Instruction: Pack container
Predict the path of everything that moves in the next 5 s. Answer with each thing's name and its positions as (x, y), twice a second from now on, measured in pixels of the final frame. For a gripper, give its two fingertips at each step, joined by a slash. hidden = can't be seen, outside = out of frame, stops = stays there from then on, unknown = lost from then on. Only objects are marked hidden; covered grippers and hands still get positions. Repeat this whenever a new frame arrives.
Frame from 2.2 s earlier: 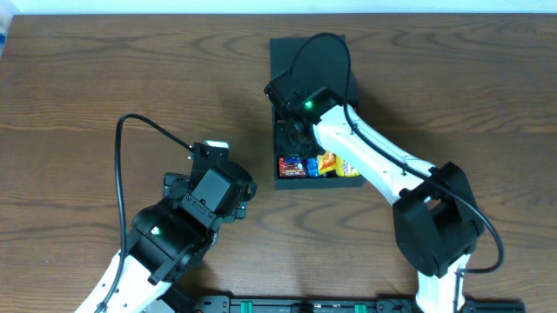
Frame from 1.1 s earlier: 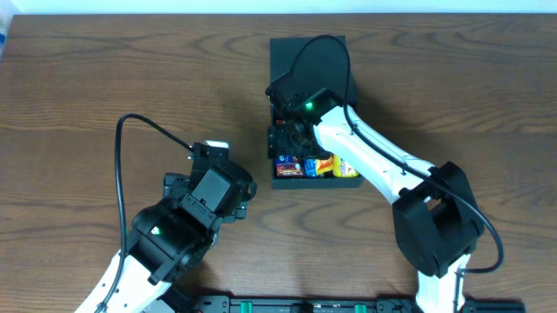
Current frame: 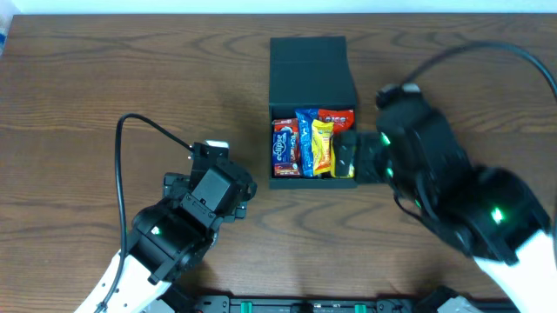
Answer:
left gripper: (178, 183)/(239, 197) (178, 183)/(239, 197) (178, 183)/(239, 197) (178, 183)/(239, 197) (178, 183)/(239, 197) (178, 183)/(239, 197) (178, 183)/(239, 197) (180, 183)/(242, 197) (185, 183)/(248, 199) (194, 168)/(258, 184) (210, 95)/(254, 106)
right gripper: (339, 154)/(400, 156) (341, 175)/(402, 175) (316, 157)/(365, 157) (312, 145)/(351, 145) (310, 143)/(349, 143) (325, 155)/(374, 155) (353, 175)/(415, 175) (357, 180)/(419, 180) stops

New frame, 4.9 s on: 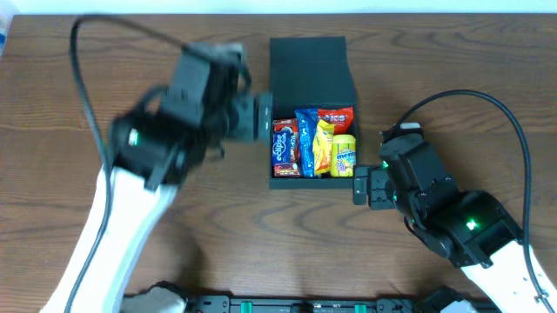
dark green box with hinged lid: (312, 114) (312, 114) (315, 114) (317, 113) (320, 112) (325, 106) (326, 105) (323, 131) (320, 160) stops
yellow snack packet: (323, 147) (323, 147) (324, 146) (325, 145) (326, 145) (327, 148) (328, 153) (329, 156) hidden hidden hidden
left gripper: (202, 106)/(265, 114) (244, 53)/(211, 72) (266, 51)/(237, 72) (288, 49)/(262, 72) (307, 47)/(283, 71) (310, 54)/(285, 74) (309, 73)/(283, 83) (302, 95)/(278, 99) (275, 116)/(258, 120) (241, 152)/(231, 154) (252, 190)/(250, 195)
right gripper: (359, 182)/(420, 182) (359, 182)/(420, 182) (358, 181)/(420, 181) (358, 180)/(420, 180) (358, 179)/(420, 179) (358, 178)/(420, 178) (357, 175)/(420, 175) (357, 168)/(421, 172) (351, 165)/(414, 169) (332, 163)/(387, 162) (330, 159)/(377, 157)

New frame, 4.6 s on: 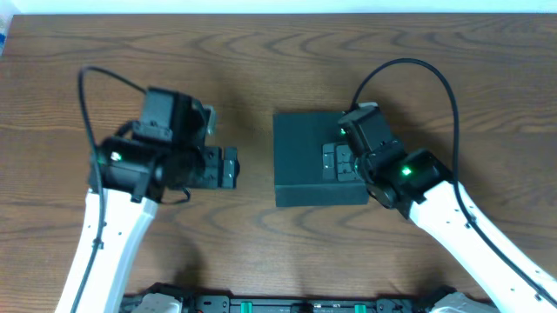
left gripper: (238, 167)/(228, 168) (258, 198)/(259, 204) (278, 228)/(288, 239) (290, 236)/(301, 246) (279, 223)/(320, 238) (278, 207)/(332, 226) (285, 204)/(339, 221) (291, 211)/(343, 221) (288, 209)/(342, 212) (281, 200)/(338, 199) (274, 187)/(333, 189)
right gripper: (327, 161)/(378, 159) (330, 158)/(377, 156) (333, 155)/(376, 154) (338, 154)/(381, 155) (346, 150)/(388, 154) (349, 150)/(391, 156) (350, 150)/(392, 156) (350, 150)/(392, 156) (350, 150)/(392, 156) (352, 153)/(394, 159) (359, 161)/(403, 167)

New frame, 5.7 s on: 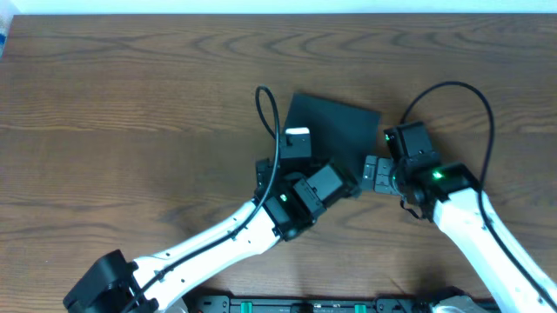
dark green box with hinged lid: (326, 144) (326, 144) (326, 144) (326, 144) (330, 147) (332, 149) (326, 150) (313, 152) stops
left gripper: (265, 170)/(326, 177) (222, 144)/(277, 149) (203, 132)/(252, 137) (215, 139)/(261, 145) (232, 149)/(275, 157) (240, 156)/(282, 165) (225, 149)/(269, 156) (218, 141)/(264, 146) (213, 140)/(260, 144) (186, 139)/(244, 141) (153, 183)/(219, 185)
right gripper: (368, 172)/(415, 177) (375, 158)/(420, 168) (386, 146)/(428, 160) (389, 138)/(427, 153) (385, 131)/(421, 146) (385, 130)/(420, 146) (377, 129)/(413, 143) (366, 135)/(402, 149) (371, 141)/(410, 154) (394, 148)/(445, 162) (417, 195)/(479, 214)

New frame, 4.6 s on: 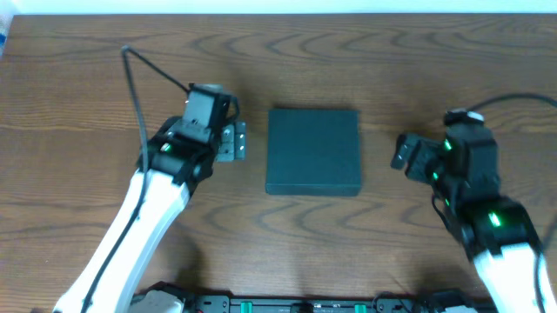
left gripper: (181, 139)/(241, 141) (146, 194)/(213, 197) (132, 220)/(203, 223) (132, 220)/(203, 223) (132, 220)/(203, 223) (132, 220)/(203, 223) (132, 220)/(203, 223) (132, 220)/(203, 223) (131, 220)/(201, 222) (130, 224)/(192, 222) (141, 233)/(196, 232)
right gripper: (399, 150)/(453, 163) (422, 207)/(486, 226) (406, 217)/(474, 235) (405, 218)/(474, 236) (415, 229)/(479, 231) (402, 231)/(460, 234) (399, 237)/(453, 238) stops

